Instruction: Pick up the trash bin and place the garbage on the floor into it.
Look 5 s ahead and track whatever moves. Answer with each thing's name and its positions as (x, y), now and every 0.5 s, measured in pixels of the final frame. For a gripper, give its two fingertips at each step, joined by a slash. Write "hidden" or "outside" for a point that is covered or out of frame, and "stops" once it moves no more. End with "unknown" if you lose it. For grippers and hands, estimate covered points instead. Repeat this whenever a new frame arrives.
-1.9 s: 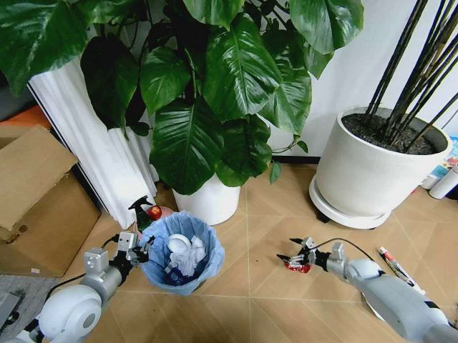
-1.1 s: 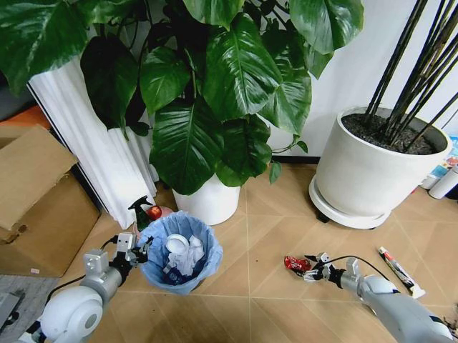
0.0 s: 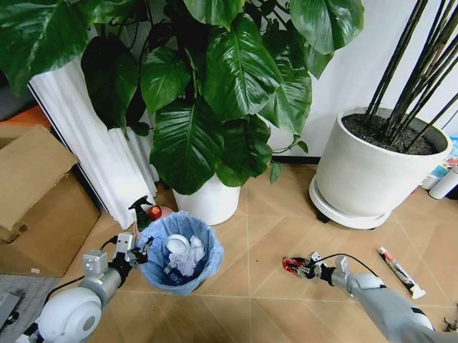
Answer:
trash bin with blue liner: (181, 253) (180, 253) (183, 256) (191, 254) (192, 255) (192, 255) (191, 254) (188, 253) (184, 249) (182, 250) (179, 251)
crushed red can: (296, 265) (300, 264) (269, 227) (224, 222) (202, 228) (193, 234) (193, 246) (204, 263) (200, 259) (198, 259) (196, 259)
robot's left gripper: (152, 238)/(153, 238) (152, 238)/(153, 238) (155, 240)/(155, 240) (166, 237)/(166, 237) (165, 237)/(166, 237) (165, 237)/(165, 237) (164, 237)/(164, 237) (156, 237)/(157, 237) (155, 234)/(155, 234) (150, 238)/(150, 238) (147, 237)/(147, 238)
robot's right gripper: (293, 260)/(289, 265) (297, 259)/(294, 262) (267, 222)/(265, 227) (215, 214)/(214, 220) (197, 223)/(195, 229) (186, 227)/(185, 233) (182, 224)/(179, 240) (217, 201)/(207, 219) (294, 207)/(277, 216) (343, 254)/(321, 263) (344, 275)/(321, 282)

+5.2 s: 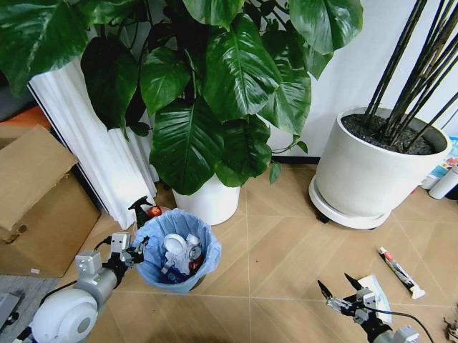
trash bin with blue liner: (178, 251) (179, 252) (179, 253) (181, 254) (183, 254) (185, 255) (189, 255) (189, 256) (187, 255) (186, 256) (184, 257)
crushed red can: (195, 259) (196, 260) (196, 260) (198, 261) (200, 262) (202, 263) (207, 264) (205, 264) (203, 264) (203, 264) (200, 266)
pale blue face mask: (375, 299) (365, 299) (355, 299) (342, 299) (326, 300) (310, 301) (297, 302) (298, 302) (298, 302) (298, 302) (302, 293)
long black and white package: (401, 272) (392, 273) (382, 274) (371, 275) (357, 275) (343, 275) (330, 275) stops
crumpled brown paper: (455, 327) (450, 328) (444, 328) (435, 328) (419, 329) (403, 329) (389, 329) stops
robot's left gripper: (148, 238)/(148, 238) (148, 239)/(149, 239) (148, 240)/(149, 240) (149, 239)/(150, 239) (151, 240)/(152, 240) (155, 241)/(155, 241) stops
robot's right gripper: (343, 275)/(320, 282) (343, 276)/(321, 283) (343, 277)/(321, 283) (343, 276)/(321, 283) (343, 277)/(321, 284) (343, 279)/(321, 286) (342, 281)/(320, 290) (330, 295)/(311, 306) (315, 289)/(298, 300) (303, 291)/(293, 298) (297, 294)/(296, 294)

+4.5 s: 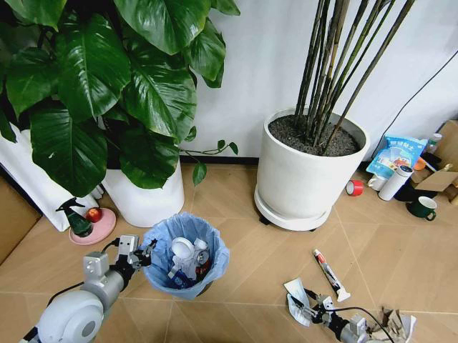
trash bin with blue liner: (186, 256) (184, 257) (185, 258) (202, 254) (219, 250) (229, 250) (233, 249) (227, 246) (216, 245) (214, 245) (212, 244)
crushed red can: (203, 264) (200, 266) (201, 267) (217, 264) (233, 260) (242, 260) hidden hidden (230, 252) (228, 251) (226, 250)
pale blue face mask: (298, 302) (302, 293) (303, 281) (292, 253) (281, 225) (258, 219) (240, 238) (228, 252) (214, 258) (212, 258) (210, 257)
robot's left gripper: (156, 241)/(156, 241) (156, 241)/(156, 241) (154, 243)/(154, 243) (177, 229)/(178, 229) (194, 229)/(195, 229) (205, 229)/(205, 229) (206, 232)/(206, 232) (204, 230)/(204, 230) (189, 229)/(189, 229) (184, 229)/(184, 229) (183, 228)/(183, 228)
robot's right gripper: (303, 291)/(293, 298) (297, 294)/(296, 294) (303, 271)/(303, 272) (304, 241)/(304, 241) (297, 211)/(297, 212) (259, 206)/(259, 206) (246, 213)/(246, 213) (248, 206)/(243, 218) (313, 221)/(294, 232) (341, 253)/(319, 259) (339, 267)/(321, 269)

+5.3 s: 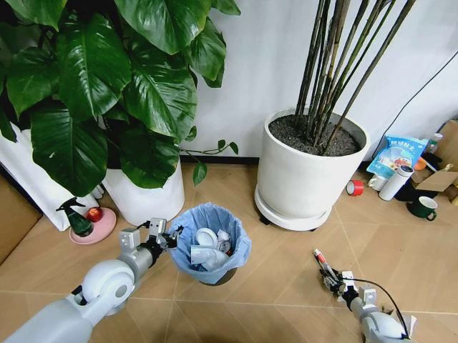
trash bin with blue liner: (211, 244) (211, 243) (211, 244) (217, 242) (227, 235) (232, 237) (230, 238) (227, 236) (216, 238) (216, 237) (213, 238)
crushed red can: (225, 250) (225, 249) (225, 251) (232, 248) (241, 241) (246, 242) (244, 243) (240, 243) (230, 246) (230, 245) (226, 245)
pale blue face mask: (208, 257) (209, 256) (208, 258) (214, 254) (224, 247) (229, 247) (227, 248) (223, 248) (211, 251) (212, 250) (208, 250)
long black and white package: (330, 275) (328, 273) (315, 256) (280, 214) (249, 198) (233, 196) (226, 219) (219, 242) (209, 245) (209, 243) (205, 245)
robot's left gripper: (182, 228)/(183, 228) (182, 227)/(183, 227) (182, 226)/(183, 226) (188, 226)/(189, 226) (199, 217)/(200, 217) (206, 218)/(206, 219) (204, 219)/(204, 219) (201, 219)/(201, 219) (189, 222)/(189, 222) (189, 220)/(189, 220) (184, 221)/(184, 221)
robot's right gripper: (331, 270)/(321, 270) (327, 272)/(327, 272) (310, 253)/(310, 253) (279, 209)/(279, 209) (248, 196)/(248, 196) (229, 198)/(229, 198) (223, 200)/(222, 206) (229, 192)/(225, 209) (291, 199)/(274, 207) (372, 258)/(346, 246) (415, 338)/(383, 318)

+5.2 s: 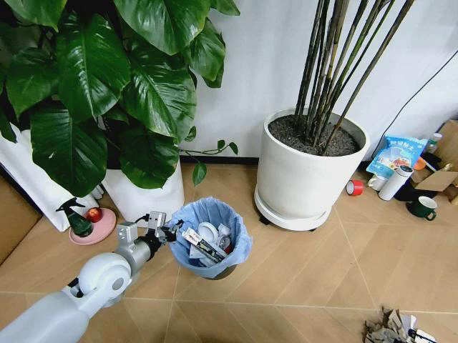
trash bin with blue liner: (211, 238) (209, 238) (208, 237) (215, 239) (222, 240) (224, 241) (225, 241) (225, 240) (224, 239) (201, 239) (169, 246)
crushed red can: (225, 246) (223, 246) (222, 244) (229, 246) (236, 247) (238, 247) hidden hidden hidden hidden hidden
pale blue face mask: (206, 251) (204, 251) (203, 250) (210, 252) (217, 253) (219, 253) (220, 254) (219, 253) (219, 252) (196, 252) (163, 261)
long black and white package: (204, 245) (202, 245) (200, 244) (208, 246) (214, 247) (217, 247) (218, 247) (218, 246) (217, 247) (195, 246) (163, 254)
crumpled brown paper: (390, 329) (390, 329) (381, 327) (312, 259) (251, 207) (223, 213) (222, 221) (227, 227) (224, 237) (201, 238) (169, 246)
robot's left gripper: (182, 221)/(183, 221) (181, 221)/(181, 221) (179, 221)/(179, 221) (183, 221)/(183, 221) (196, 222)/(196, 222) (198, 223)/(198, 223) (199, 222)/(199, 222) (197, 222)/(198, 222) (198, 222)/(199, 222) (186, 224)/(187, 224) (140, 231)/(141, 231)
robot's right gripper: outside/(387, 325) (408, 336)/(383, 322) (393, 319)/(386, 315) (320, 211)/(320, 211) (258, 196)/(258, 196) (229, 200)/(229, 200) (227, 208)/(227, 208) (230, 210)/(228, 215) (230, 203)/(226, 218) (259, 187)/(249, 199) (356, 206)/(333, 208)

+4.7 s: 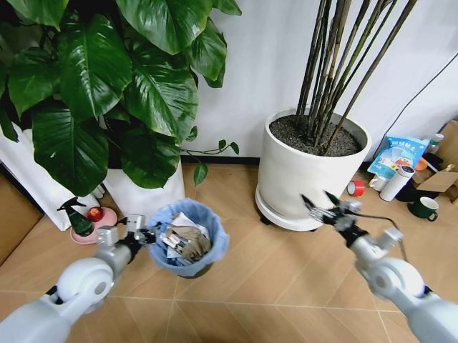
trash bin with blue liner: (188, 238) (157, 251) (138, 259) (124, 265) (130, 263) (135, 261) (137, 267) (130, 259) (127, 256) (132, 257) (130, 260)
pale blue face mask: (182, 252) (151, 267) (133, 276) (121, 284) (128, 282) (133, 281) (135, 286) (129, 280) (127, 277) (131, 279) (129, 281)
long black and white package: (182, 246) (151, 259) (133, 269) (120, 276) (126, 274) (130, 272) (132, 278) (125, 270) (122, 267) (127, 269) (125, 271)
crumpled brown paper: (188, 238) (157, 252) (141, 260) (129, 266) (136, 264) (140, 262) (142, 268) (136, 259) (134, 256) (138, 258) (137, 261)
robot's left gripper: (168, 224)/(169, 224) (126, 239)/(127, 239) (95, 246)/(95, 246) (92, 255)/(93, 255) (97, 255)/(97, 255) (101, 255)/(101, 255) (106, 262)/(107, 262) (95, 252)/(95, 252) (93, 250)/(93, 250) (98, 251)/(99, 251) (98, 251)/(98, 251)
robot's right gripper: (308, 186)/(290, 191) (374, 223)/(349, 225) (391, 261)/(363, 259) (381, 268)/(353, 267) (381, 268)/(353, 268) (385, 265)/(357, 266) (379, 269)/(352, 271) (372, 271)/(345, 276) stops

